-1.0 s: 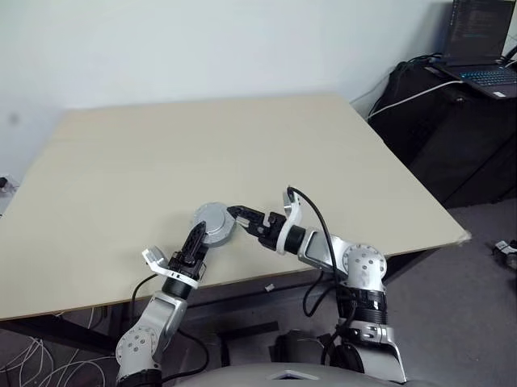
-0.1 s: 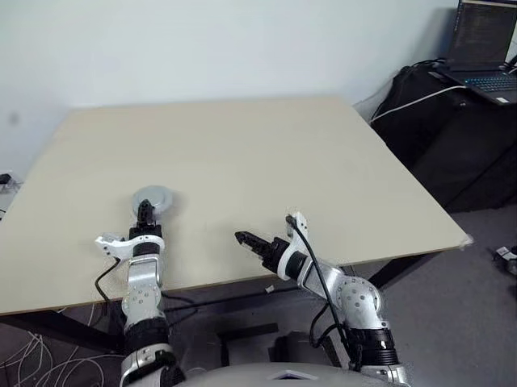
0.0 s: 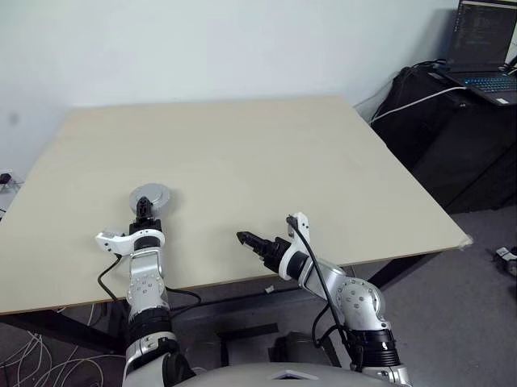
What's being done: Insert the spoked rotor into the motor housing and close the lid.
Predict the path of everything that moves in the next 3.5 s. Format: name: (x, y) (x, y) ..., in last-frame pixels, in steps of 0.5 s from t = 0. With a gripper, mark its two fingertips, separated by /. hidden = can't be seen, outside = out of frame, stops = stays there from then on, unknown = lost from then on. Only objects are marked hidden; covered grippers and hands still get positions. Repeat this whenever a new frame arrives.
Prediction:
round gray motor housing: (150, 201) (142, 203) (133, 205) (130, 208) (131, 213) stops
left gripper: (144, 197)/(148, 214) (135, 197)/(140, 214) (127, 198)/(132, 214) (125, 200)/(131, 221) (129, 209)/(136, 235) (159, 223)/(179, 232) (179, 232)/(209, 233) (183, 232)/(215, 238)
right gripper: (237, 233)/(239, 241) (236, 234)/(238, 242) (235, 234)/(238, 243) (234, 234)/(238, 243) (235, 234)/(238, 243) (261, 232)/(247, 246) (282, 228)/(256, 246) (299, 226)/(269, 239)

